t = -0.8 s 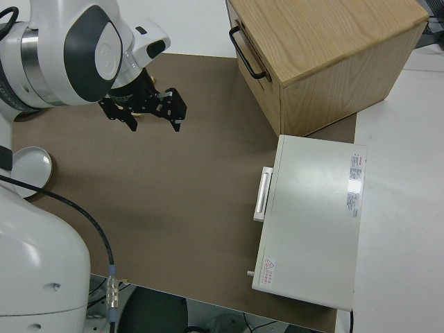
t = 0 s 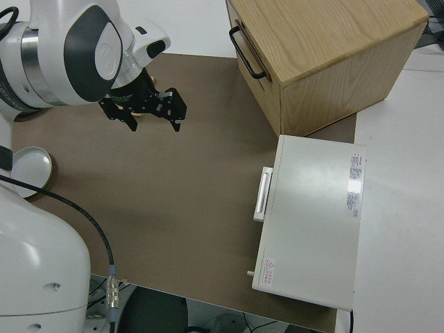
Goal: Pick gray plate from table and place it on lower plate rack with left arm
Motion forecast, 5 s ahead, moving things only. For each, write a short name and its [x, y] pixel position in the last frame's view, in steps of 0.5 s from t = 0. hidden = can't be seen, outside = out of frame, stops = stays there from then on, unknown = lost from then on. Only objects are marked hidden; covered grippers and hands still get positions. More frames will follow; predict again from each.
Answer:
gray plate: [28, 172] [28, 172] [28, 172] [28, 172] [28, 172] [29, 170] [32, 166] [22, 153] hidden hidden hidden

